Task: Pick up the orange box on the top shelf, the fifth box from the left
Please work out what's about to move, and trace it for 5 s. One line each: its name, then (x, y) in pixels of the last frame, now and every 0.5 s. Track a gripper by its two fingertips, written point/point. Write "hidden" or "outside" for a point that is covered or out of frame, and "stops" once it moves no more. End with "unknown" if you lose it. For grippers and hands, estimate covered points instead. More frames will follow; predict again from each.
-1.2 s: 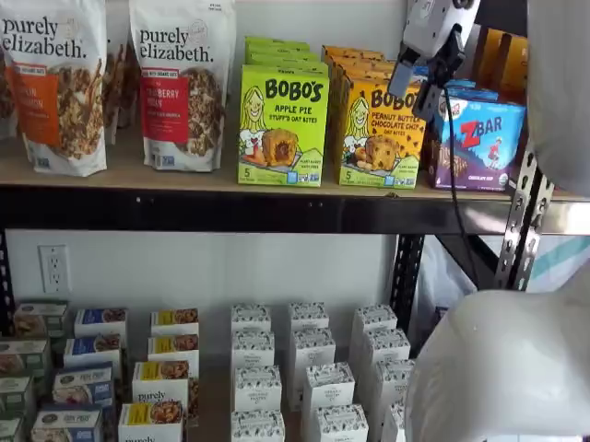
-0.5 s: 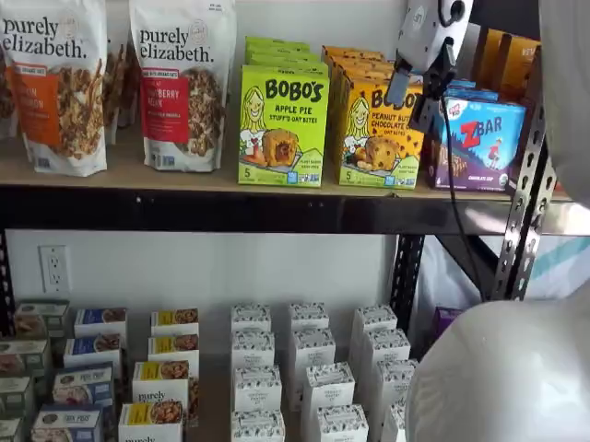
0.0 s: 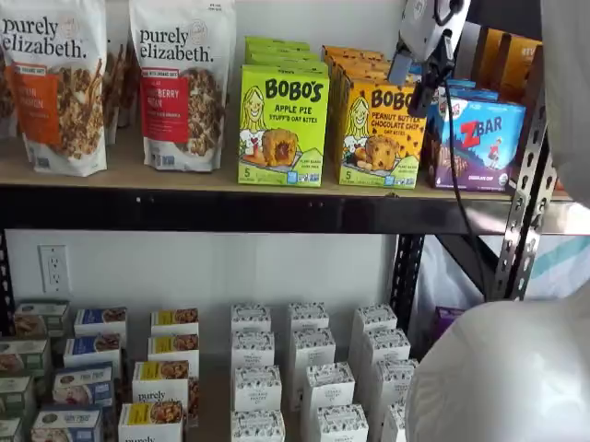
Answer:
robot gripper: (395, 84)/(417, 114) (394, 78)/(414, 108) (393, 72)/(412, 102) (391, 67)/(410, 98) (390, 76)/(410, 106) (393, 80)/(413, 108) (395, 80)/(415, 109) (394, 82)/(414, 111) (392, 86)/(413, 114) (390, 90)/(410, 119) (389, 92)/(407, 120)

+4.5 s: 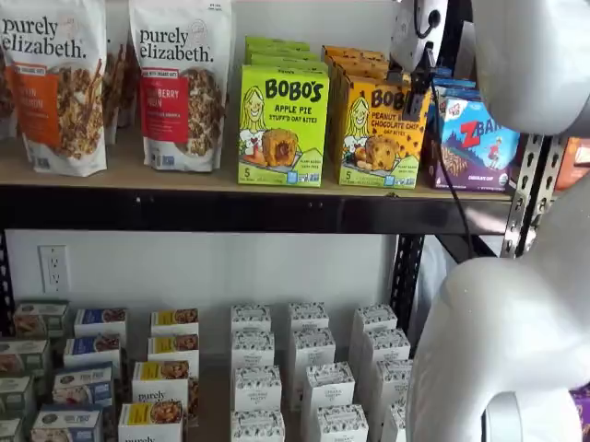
orange Bobo's peanut butter chocolate chip box: (381, 132) (381, 132) (381, 132) (382, 132) (382, 132) (383, 132) (384, 131) (389, 128) (394, 124) (406, 135) (422, 155)
robot gripper: (390, 90)/(410, 119) (389, 92)/(407, 120) (389, 94)/(405, 121) (391, 98)/(402, 120) (392, 99)/(402, 119) (392, 99)/(402, 119) (395, 98)/(405, 117) (401, 94)/(412, 113) (407, 90)/(418, 109) (419, 98)/(432, 118) (436, 115)/(451, 136)

